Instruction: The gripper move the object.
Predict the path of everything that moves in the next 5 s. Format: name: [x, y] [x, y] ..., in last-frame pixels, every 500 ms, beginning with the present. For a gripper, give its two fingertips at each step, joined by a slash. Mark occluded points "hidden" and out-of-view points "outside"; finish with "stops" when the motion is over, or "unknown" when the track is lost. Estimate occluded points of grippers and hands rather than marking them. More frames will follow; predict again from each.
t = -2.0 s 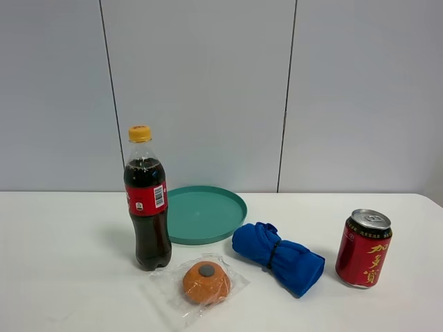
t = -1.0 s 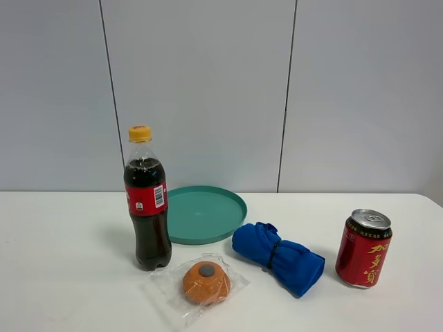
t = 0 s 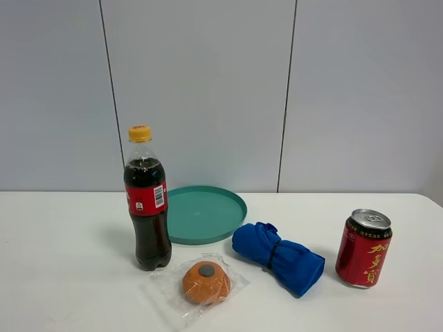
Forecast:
cola bottle with yellow cap: [147, 201] [147, 201] [147, 201] [147, 201] [147, 201] [147, 201] [147, 201] [147, 201] [148, 198] [149, 168] [192, 71]
black robot gripper: outside outside [86, 182]/[37, 176] [126, 187]/[83, 181] [148, 201]/[111, 191] [158, 200]/[124, 190] [174, 190]/[140, 181] [186, 188]/[151, 180] [176, 182]/[153, 176] [177, 144]/[152, 141] [221, 37]/[190, 41]

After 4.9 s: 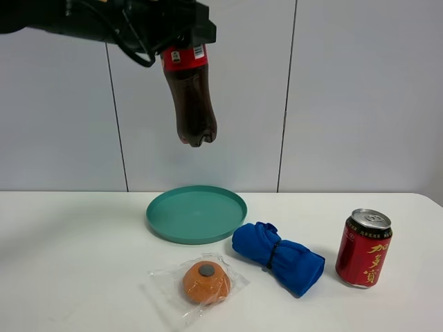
cola bottle with yellow cap: [186, 67] [224, 89] [258, 130] [265, 170] [275, 168] [278, 175] stops
black robot gripper: [215, 33]/[183, 37] [255, 60]/[226, 63] [289, 112]/[262, 111] [296, 159]/[271, 154] [306, 156]/[280, 152] [312, 165]/[287, 158] [312, 164]/[287, 159] [314, 164]/[288, 158] [322, 147]/[287, 143] [319, 122]/[282, 120] [290, 63]/[243, 65]

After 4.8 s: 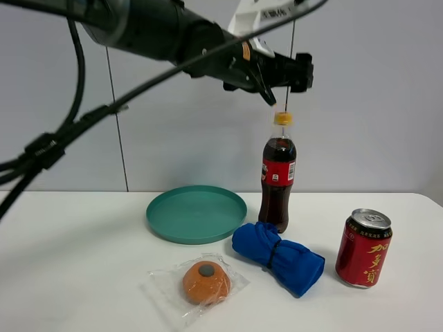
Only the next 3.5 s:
black robot gripper: [311, 76]/[273, 77] [241, 38]/[179, 38] [111, 25]/[44, 23] [2, 39]/[0, 38] outside outside outside outside

